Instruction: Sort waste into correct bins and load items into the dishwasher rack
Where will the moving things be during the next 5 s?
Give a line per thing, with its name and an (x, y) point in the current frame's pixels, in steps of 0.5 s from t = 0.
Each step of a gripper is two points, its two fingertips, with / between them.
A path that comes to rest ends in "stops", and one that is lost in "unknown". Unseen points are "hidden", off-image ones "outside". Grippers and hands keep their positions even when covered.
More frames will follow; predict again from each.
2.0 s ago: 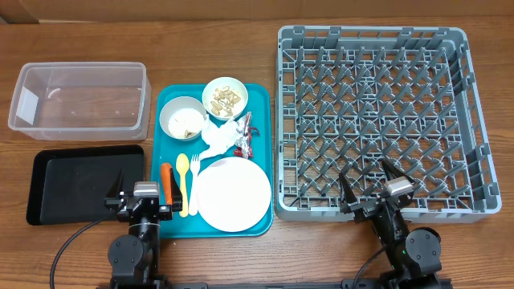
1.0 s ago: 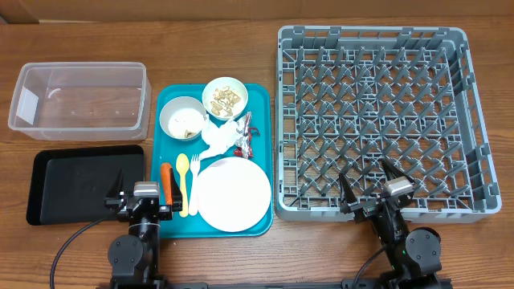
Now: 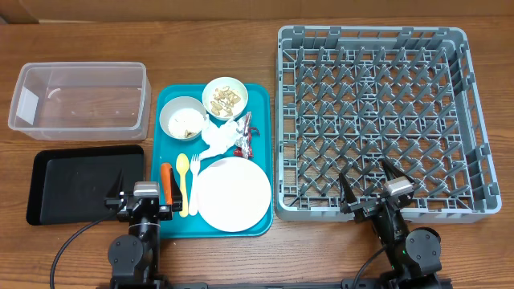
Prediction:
white cup: (214, 183) (214, 183) (214, 183) (214, 183) (214, 183) (214, 183) (214, 183) (213, 182) (209, 178) (215, 166) (234, 115)
robot's left gripper: (124, 171)/(170, 170) (124, 171)/(170, 170) (128, 170)/(174, 171) (145, 158)/(192, 172) (121, 148)/(174, 155) (150, 170)/(193, 167) (170, 195)/(200, 185) (181, 191)/(200, 185) (194, 180)/(194, 180) (198, 169)/(198, 169) (221, 110)/(222, 110)
robot's right gripper: (341, 173)/(382, 160) (341, 173)/(382, 160) (334, 177)/(374, 160) (337, 181)/(377, 159) (343, 136)/(388, 124) (357, 127)/(402, 138) (361, 127)/(405, 145) (359, 129)/(399, 146) (362, 130)/(401, 146) (361, 136)/(399, 149) (315, 141)/(344, 131)

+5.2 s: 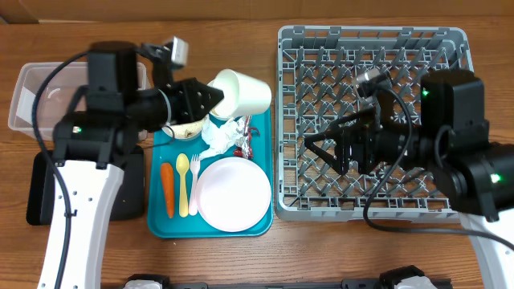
white cup: (241, 95) (253, 98) (265, 103) (271, 104) (277, 109) (284, 115) (287, 110) (326, 110) (385, 135) (403, 167) (396, 167)
robot's left gripper: (220, 93)/(220, 93) (235, 97)/(235, 97) (248, 102)/(248, 102) (254, 105)/(254, 105) (260, 109)/(260, 109) (264, 111)/(264, 111) (255, 106)/(268, 107) (215, 121)/(239, 115) (193, 129)/(223, 124) (189, 129)/(220, 124) (187, 132)/(221, 126)
robot's right gripper: (304, 141)/(328, 125) (286, 134)/(294, 109) (290, 137)/(292, 105) (287, 132)/(295, 99) (286, 134)/(293, 98) (288, 136)/(291, 108) (288, 128)/(297, 107) (321, 110)/(342, 106) (395, 155)/(422, 169) (396, 163)/(421, 178) (388, 160)/(420, 178)

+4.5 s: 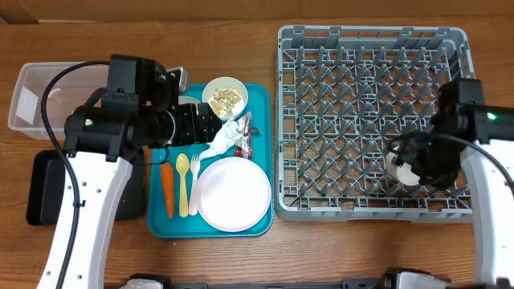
white cup: (403, 167) (396, 167) (392, 168) stops
robot's left gripper: (189, 129)/(220, 124) (187, 132)/(221, 126) (179, 139)/(213, 133) (166, 151)/(202, 145) (163, 151)/(201, 144) (162, 145)/(203, 139) (159, 153)/(197, 148) (170, 191)/(200, 185) (188, 199)/(209, 194) (193, 198)/(208, 194) (195, 195)/(207, 192)
robot's right gripper: (396, 163)/(421, 178) (388, 160)/(420, 178) (387, 112)/(419, 126) (391, 153)/(396, 156) (392, 172)/(392, 172) (405, 156)/(405, 157) (399, 136)/(412, 145) (370, 140)/(384, 146) (364, 141)/(378, 146) stops

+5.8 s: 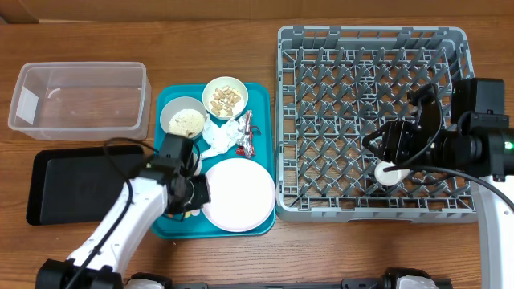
pale pink plate: (238, 195) (246, 159) (254, 123) hidden hidden hidden hidden (413, 109) stops
robot's left gripper: (201, 200)/(201, 200) (185, 139)/(185, 139) (205, 118)/(205, 118) (223, 122)/(226, 122) (157, 111)/(200, 112) (105, 118)/(167, 120) (106, 120)/(168, 122) (105, 123)/(170, 124) (135, 131)/(189, 129) (189, 109)/(219, 107) (202, 124)/(230, 125)
robot's right gripper: (363, 144)/(378, 149) (330, 162)/(345, 157) (303, 138)/(321, 127) (295, 129)/(297, 128) (385, 108)/(390, 108) (422, 94)/(427, 94) (417, 107)/(423, 107) (410, 100)/(450, 108) (396, 64)/(441, 71) (379, 89)/(412, 99) (378, 103)/(411, 115)

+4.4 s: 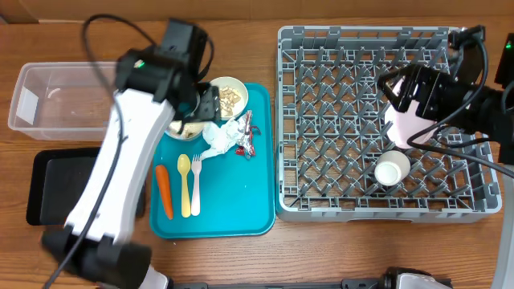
crumpled white napkin: (221, 136) (221, 136) (221, 136) (221, 138) (210, 159) (139, 115) (108, 120) stops
red and silver foil wrapper: (247, 135) (247, 135) (247, 135) (247, 135) (242, 149) (240, 143) (240, 143) (238, 144) (226, 148) (199, 144) (151, 127)
robot's left gripper: (180, 114)/(213, 110) (202, 124)/(230, 124) (217, 128)/(244, 132) (226, 127)/(237, 128) (220, 135)/(220, 135) (121, 80)/(121, 79) (141, 90)/(163, 86) (227, 128)/(249, 127) (242, 146)/(242, 146) (183, 99)/(183, 99) (96, 87)/(120, 77)
robot's right gripper: (379, 84)/(412, 93) (379, 103)/(413, 115) (377, 106)/(410, 118) (377, 109)/(409, 121) (376, 109)/(409, 122) (376, 111)/(409, 123) (376, 112)/(410, 125) stops

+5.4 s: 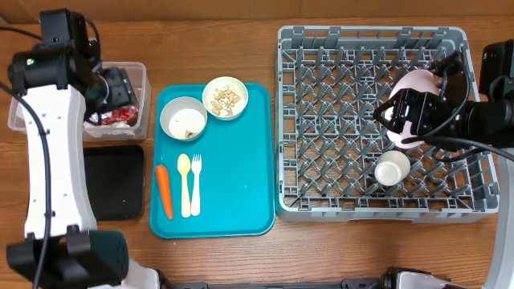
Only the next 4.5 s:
yellow plastic spoon: (185, 185) (185, 185) (185, 185) (185, 185) (186, 184) (192, 183) (210, 178) (251, 147) (284, 134) (289, 141)
white plastic fork: (196, 185) (196, 185) (196, 185) (196, 185) (199, 185) (205, 185) (219, 183) stops
robot's left gripper: (102, 109)/(132, 98) (100, 119)/(136, 106) (13, 191)/(66, 147) (15, 200)/(67, 155) stops
robot's right gripper: (374, 115)/(411, 128) (323, 121)/(355, 125) (229, 156)/(255, 152) (184, 183)/(203, 176) (174, 183)/(191, 175) (187, 183)/(195, 180) (209, 177)/(212, 176) (246, 142)/(247, 142) (289, 120)/(294, 119) (244, 144)/(262, 138)

